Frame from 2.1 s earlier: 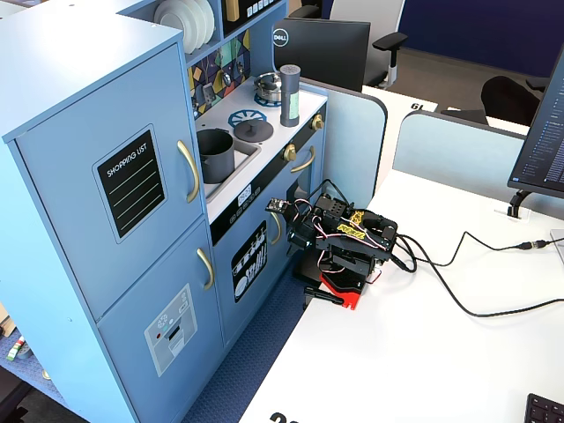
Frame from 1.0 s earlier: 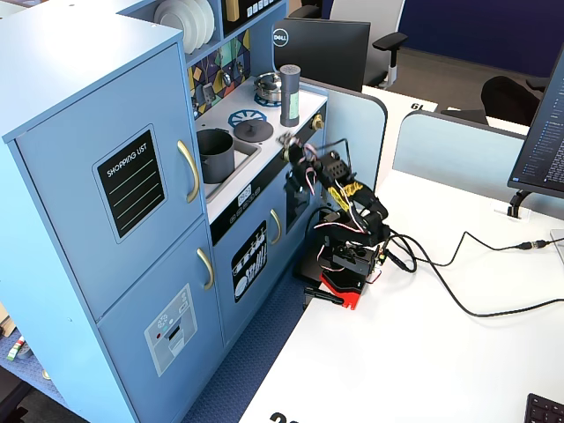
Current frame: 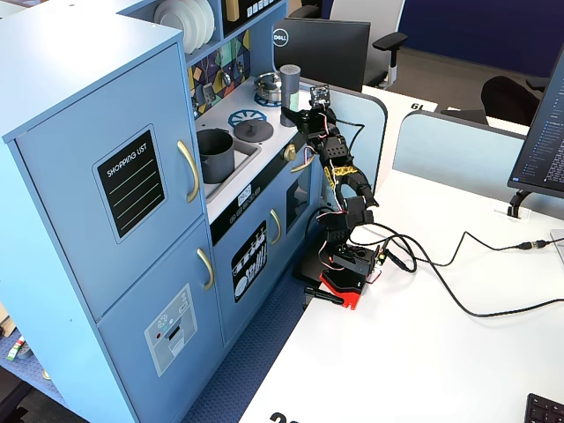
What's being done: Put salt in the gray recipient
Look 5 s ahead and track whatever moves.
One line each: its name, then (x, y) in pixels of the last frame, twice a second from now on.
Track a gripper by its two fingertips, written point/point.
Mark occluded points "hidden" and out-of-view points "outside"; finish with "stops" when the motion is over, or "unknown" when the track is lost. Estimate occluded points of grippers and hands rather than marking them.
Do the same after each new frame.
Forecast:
gray cylindrical salt shaker: (290, 95) (290, 95) (290, 95) (290, 95) (284, 93) (258, 81) (217, 95) (207, 106) (206, 114) (204, 119) (201, 116)
black robot gripper: (281, 108)/(308, 108) (274, 105)/(307, 101) (267, 102)/(299, 95) (266, 96)/(295, 92) (267, 92)/(289, 88) (241, 77)/(262, 77) (199, 85)/(220, 92) (191, 101)/(209, 99) (192, 118)/(206, 102) (193, 131)/(203, 104) (190, 127)/(200, 99)

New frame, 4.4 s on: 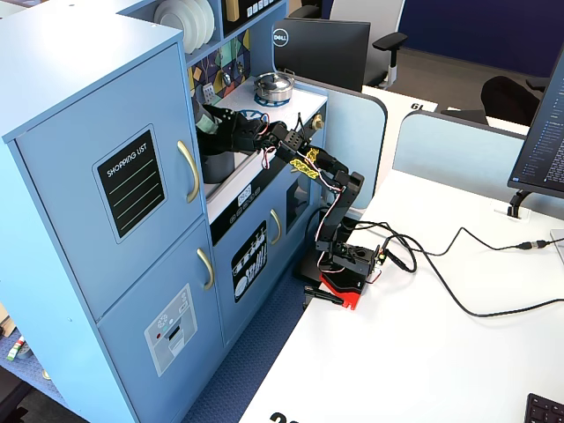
gray cylindrical salt shaker: (204, 120) (202, 117) (199, 114) (201, 120) (198, 122) (198, 119) (207, 108) (257, 82) (281, 86) (284, 93) (285, 95)
black robot gripper: (193, 132)/(204, 105) (191, 128)/(200, 100) (188, 123)/(197, 94) (191, 130)/(198, 103) (188, 133)/(195, 107) (188, 131)/(194, 103) (194, 98)/(206, 103) (241, 72)/(263, 81) (266, 86)/(287, 84) (269, 93)/(291, 89) (269, 95)/(293, 92)

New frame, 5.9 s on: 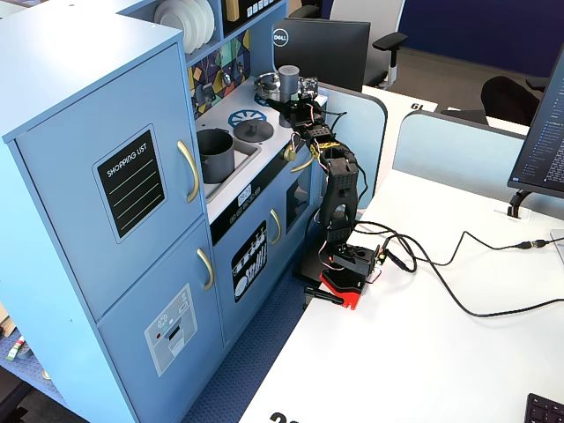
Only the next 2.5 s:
black robot gripper: (266, 100)/(298, 95) (292, 127)/(313, 121) (284, 198)/(292, 197) (283, 251)/(287, 249) (287, 256)/(290, 254) (288, 256)/(291, 253)

